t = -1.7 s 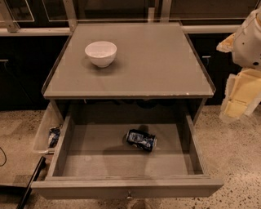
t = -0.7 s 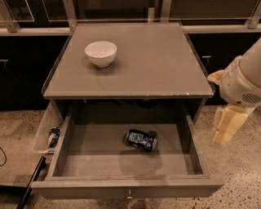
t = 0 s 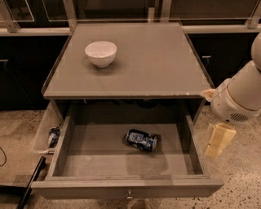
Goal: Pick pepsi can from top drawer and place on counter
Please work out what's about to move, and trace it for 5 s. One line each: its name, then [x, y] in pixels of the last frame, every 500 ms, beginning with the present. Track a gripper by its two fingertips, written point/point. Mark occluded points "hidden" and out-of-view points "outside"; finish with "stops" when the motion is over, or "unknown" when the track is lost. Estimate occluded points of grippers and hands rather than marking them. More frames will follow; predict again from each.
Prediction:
robot gripper with yellow fingers: [209, 158]/[201, 94] [190, 168]/[187, 107] [177, 171]/[178, 114] [169, 170]/[171, 117] [163, 169]/[167, 117] [153, 168]/[159, 119] [144, 164]/[152, 118] [139, 160]/[148, 117] [136, 158]/[147, 118] [134, 150]/[142, 124] [134, 146]/[140, 127]

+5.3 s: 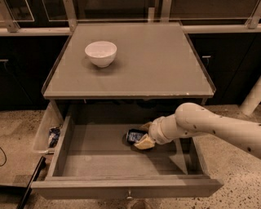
blue pepsi can: [142, 138] [145, 136] [149, 132] [153, 125] [154, 115] [150, 107] [147, 90] [148, 74] [154, 64] stops
robot gripper with yellow fingers: [135, 145]/[140, 128] [138, 143]/[143, 125] [143, 140]/[147, 121] [147, 134]/[149, 114] [150, 125]/[150, 102] [146, 117]/[146, 94] [140, 100]/[142, 77] [142, 81]/[144, 60] [146, 71]/[150, 52] [147, 70]/[153, 52] [147, 71]/[153, 54]

